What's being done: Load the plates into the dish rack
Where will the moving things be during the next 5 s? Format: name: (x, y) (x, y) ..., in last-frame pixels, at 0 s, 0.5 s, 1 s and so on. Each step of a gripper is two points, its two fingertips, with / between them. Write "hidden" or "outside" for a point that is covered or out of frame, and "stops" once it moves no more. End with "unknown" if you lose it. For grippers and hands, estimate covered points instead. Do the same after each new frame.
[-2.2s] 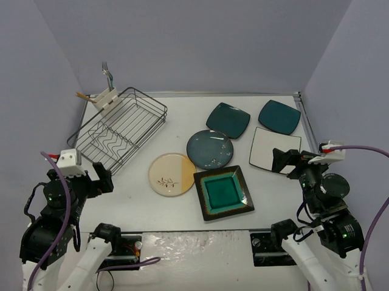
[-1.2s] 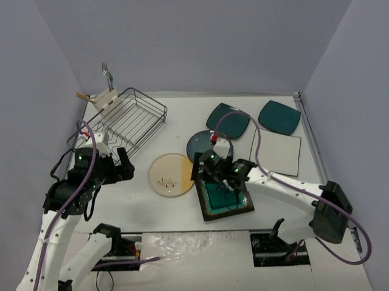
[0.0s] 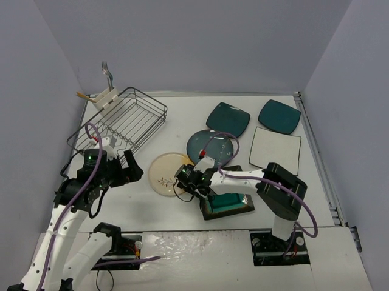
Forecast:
cream and yellow round plate: (172, 174) (170, 174) (170, 174) (170, 173) (171, 174) (172, 173) (169, 170) (163, 167) (157, 158) (132, 135) (94, 109)
robot's left gripper: (120, 177)/(142, 171) (130, 185)/(149, 176) (138, 194)/(153, 179) (149, 195)/(161, 179) (155, 193)/(165, 177) (158, 188)/(162, 180) (156, 179)/(157, 175) (152, 176)/(153, 174) (142, 158)/(145, 157) (116, 113)/(120, 114) (86, 98)/(90, 100)
robot's right gripper: (182, 184)/(191, 188) (188, 184)/(190, 185) (191, 181)/(192, 181) (189, 181)/(190, 181) (189, 180)/(190, 180) (189, 181)/(190, 181) (187, 179)/(192, 184) (186, 167)/(202, 178) (208, 151)/(229, 156) (225, 150)/(248, 151) (212, 145)/(236, 142)

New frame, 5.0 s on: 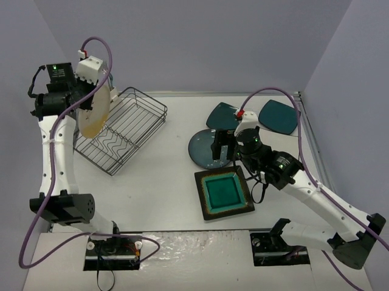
cream and yellow round plate: (94, 109) (90, 111) (94, 114) (97, 119) (96, 122) (94, 123) stops
green square plate with brown rim: (224, 192) (224, 192) (224, 192) (224, 192) (224, 192) (224, 192) (224, 192) (223, 192) (209, 195) (192, 196) (188, 198)
robot's left gripper: (87, 98)/(90, 99) (86, 98)/(88, 100) (91, 102)/(93, 104) (94, 109)/(97, 111) (88, 106)/(95, 111) (81, 106)/(101, 115) (88, 102)/(114, 105) (124, 156)/(147, 152) (130, 166)/(151, 161) (136, 180)/(156, 173) (141, 192)/(159, 183)
robot's right gripper: (213, 146)/(237, 143) (209, 145)/(232, 142) (212, 144)/(234, 142) (212, 145)/(234, 143) (213, 148)/(235, 147) (220, 149)/(241, 149) (234, 164)/(254, 171) (235, 183)/(254, 192) (212, 187)/(229, 192) (202, 189)/(214, 191) (205, 192)/(207, 192)

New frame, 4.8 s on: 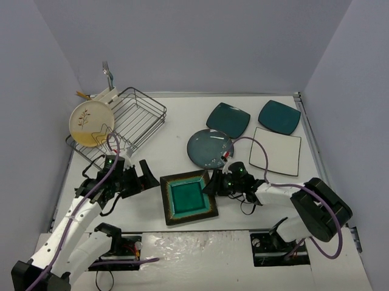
green square plate with brown rim: (188, 197) (187, 199) (190, 194) (189, 192) (188, 185) (188, 182) (189, 179) (189, 177) stops
robot's left gripper: (140, 190)/(158, 182) (147, 198)/(164, 189) (154, 203)/(170, 193) (157, 204)/(172, 192) (157, 205)/(171, 191) (162, 200)/(175, 187) (159, 197)/(169, 182) (161, 202)/(172, 186) (170, 197)/(179, 181) (172, 188)/(176, 177) (175, 186)/(177, 181)
robot's right gripper: (203, 191)/(209, 192) (206, 193)/(208, 194) (210, 189)/(211, 189) (209, 188)/(210, 189) (208, 183)/(209, 184) (207, 182)/(208, 183) (209, 178)/(210, 180) (207, 178)/(208, 179) (205, 177)/(205, 178) stops

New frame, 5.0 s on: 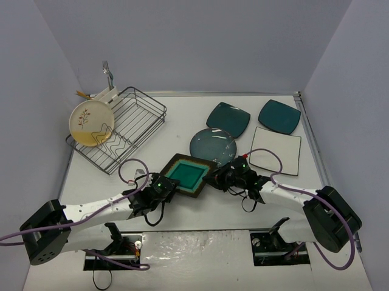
green square plate with brown rim: (187, 175) (185, 175) (171, 179) (154, 162) (115, 124) (96, 99) (96, 112) (97, 114) (101, 118) (104, 121) (104, 123)
robot's left gripper: (175, 186)/(177, 180) (175, 182)/(176, 180) (161, 186)/(162, 184) (141, 165)/(144, 164) (110, 117)/(112, 117) (94, 87)/(96, 87) (91, 100)/(93, 101) (92, 98)/(93, 99) (97, 103)/(99, 104) (101, 111)/(103, 112) (95, 103)/(100, 107)
robot's right gripper: (204, 178)/(204, 179) (204, 177)/(205, 180) (207, 166)/(218, 181) (218, 162)/(234, 170) (219, 154)/(237, 158) (219, 154)/(237, 156) (215, 155)/(234, 157) (212, 154)/(229, 156) (210, 150)/(227, 152) (212, 149)/(228, 151) (214, 147)/(230, 150)

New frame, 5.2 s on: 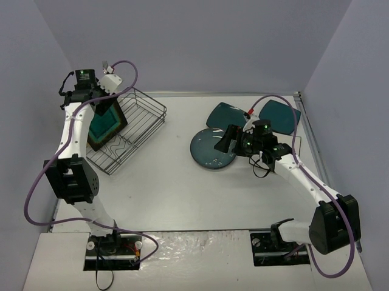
blue-grey round plate: (213, 148) (213, 148) (213, 148) (213, 148) (209, 148) (205, 152) (202, 153) (199, 145) (193, 141) (177, 134) (148, 124)
robot's left gripper: (90, 100)/(101, 109) (83, 92)/(110, 100) (115, 136)/(139, 134) (125, 149)/(148, 146) (131, 156)/(152, 153) (148, 168)/(166, 163) (161, 161)/(178, 152) (175, 152)/(187, 144) (185, 145)/(186, 144) (178, 145)/(180, 144) (138, 116)/(140, 117)
robot's right gripper: (215, 147)/(232, 150) (229, 146)/(246, 153) (227, 151)/(242, 158) (221, 149)/(235, 157) (225, 150)/(227, 152) (224, 152)/(225, 153) (221, 150)/(222, 151) (219, 144)/(220, 145) (220, 143)/(220, 144) (220, 140)/(231, 145) (225, 142)/(239, 145)

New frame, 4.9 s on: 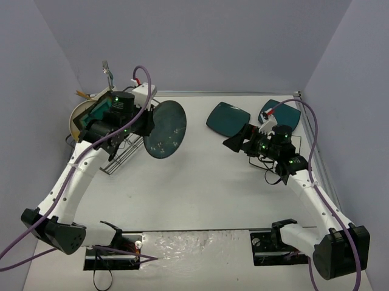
blue-grey round plate: (165, 129) (104, 110) (105, 116) (107, 122) (105, 129) stops
white square plate: (275, 152) (275, 152) (275, 152) (275, 152) (275, 152) (275, 152) (275, 152) (272, 151) (256, 147) (236, 143) (223, 142)
dark teal square plate: (228, 120) (228, 120) (228, 120) (228, 120) (228, 120) (228, 120) (228, 120) (227, 120) (220, 117) (211, 112) (207, 110)
robot's left gripper: (152, 125)/(154, 126) (96, 102)/(98, 103) (98, 106)/(100, 108) (100, 112)/(102, 114) (94, 114)/(100, 119) (86, 103)/(109, 111) (123, 120)/(146, 124) (134, 133)/(156, 138) (137, 133)/(158, 138) (139, 137)/(160, 141) (139, 149)/(160, 152)
robot's right gripper: (224, 142)/(239, 146) (225, 141)/(240, 144) (222, 143)/(238, 146) (222, 143)/(237, 146) (224, 141)/(239, 145) (249, 135)/(266, 144) (286, 143)/(301, 158) (283, 148)/(300, 159) (262, 148)/(280, 154) (233, 155)/(251, 158) (234, 163)/(249, 172)

